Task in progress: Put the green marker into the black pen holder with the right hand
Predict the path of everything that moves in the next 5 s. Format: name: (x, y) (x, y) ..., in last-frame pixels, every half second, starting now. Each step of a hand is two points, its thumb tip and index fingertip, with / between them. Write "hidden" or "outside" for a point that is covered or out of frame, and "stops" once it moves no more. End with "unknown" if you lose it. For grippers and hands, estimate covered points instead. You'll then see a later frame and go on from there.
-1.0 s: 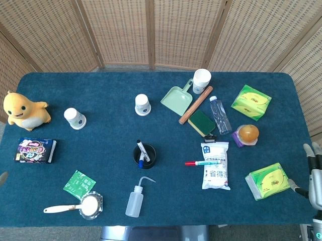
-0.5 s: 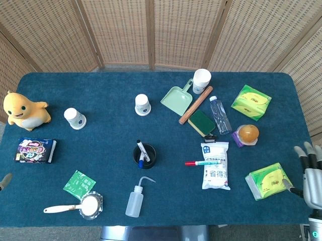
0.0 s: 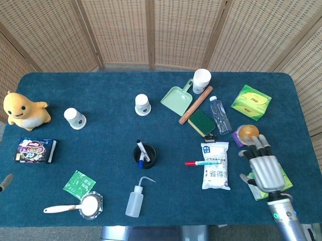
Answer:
green marker with red cap: (203, 163) (203, 163) (203, 163) (203, 163) (203, 162) (204, 160) (201, 157) (180, 157) (153, 160) (148, 155) (152, 151)
right robot hand: (241, 175)/(240, 154) (214, 171)/(211, 152) (204, 170)/(200, 153) (208, 166)/(206, 154) (213, 165)/(211, 156) (214, 165)/(212, 156) (212, 162)/(209, 154) (191, 161)/(187, 153) (159, 163)/(155, 155) (150, 159)/(146, 151) (153, 155)/(149, 147)

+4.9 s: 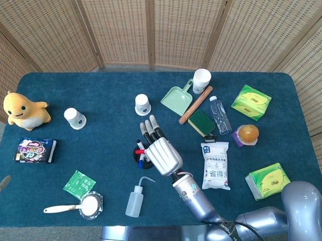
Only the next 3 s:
left robot hand: (10, 176)/(0, 142) (9, 177)/(0, 142) (9, 177)/(0, 142) (11, 178)/(1, 143) (14, 179)/(5, 144) (14, 179)/(5, 145) (17, 182)/(9, 147)
right robot hand: (153, 154)/(149, 147) (152, 157)/(148, 148) (153, 158)/(147, 141) (196, 139)/(190, 112) (220, 141)/(217, 114) (236, 147)/(236, 118) (269, 161)/(279, 125)

